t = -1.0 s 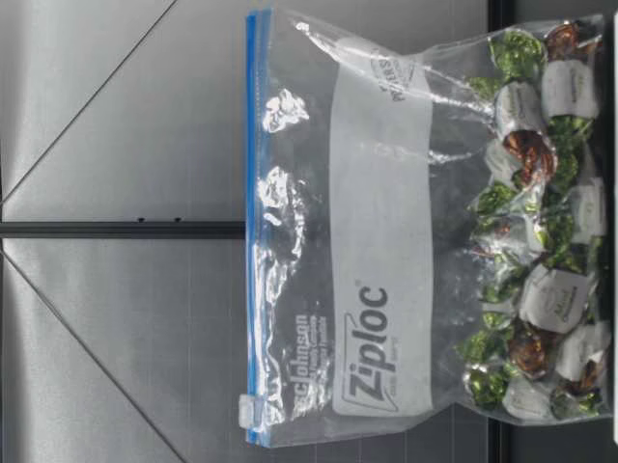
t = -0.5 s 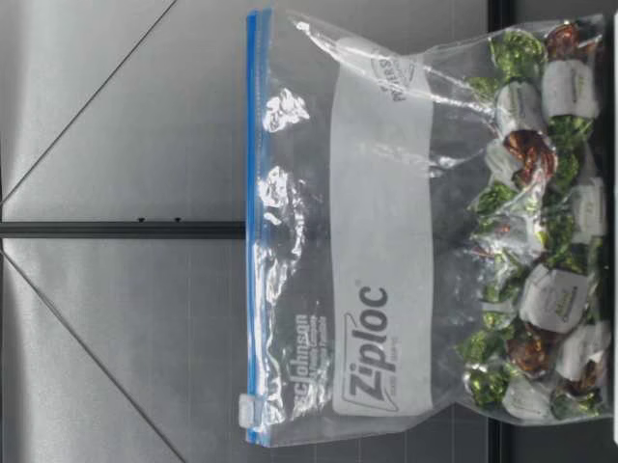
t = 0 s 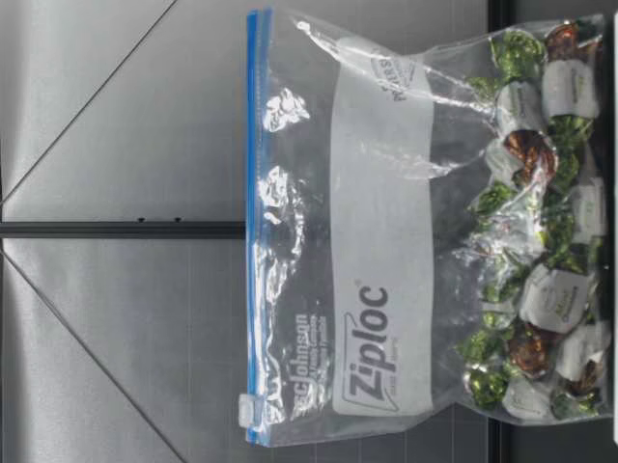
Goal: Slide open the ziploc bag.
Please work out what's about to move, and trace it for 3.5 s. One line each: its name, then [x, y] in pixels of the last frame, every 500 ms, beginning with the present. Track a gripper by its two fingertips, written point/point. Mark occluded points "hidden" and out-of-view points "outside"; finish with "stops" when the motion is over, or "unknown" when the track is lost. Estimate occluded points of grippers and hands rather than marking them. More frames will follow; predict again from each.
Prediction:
robot's right gripper: outside outside [7, 317]/[68, 296] [106, 418]/[169, 378] [198, 425]/[234, 391] [233, 384]/[238, 379] [253, 227]/[257, 227] [256, 50]/[260, 56]

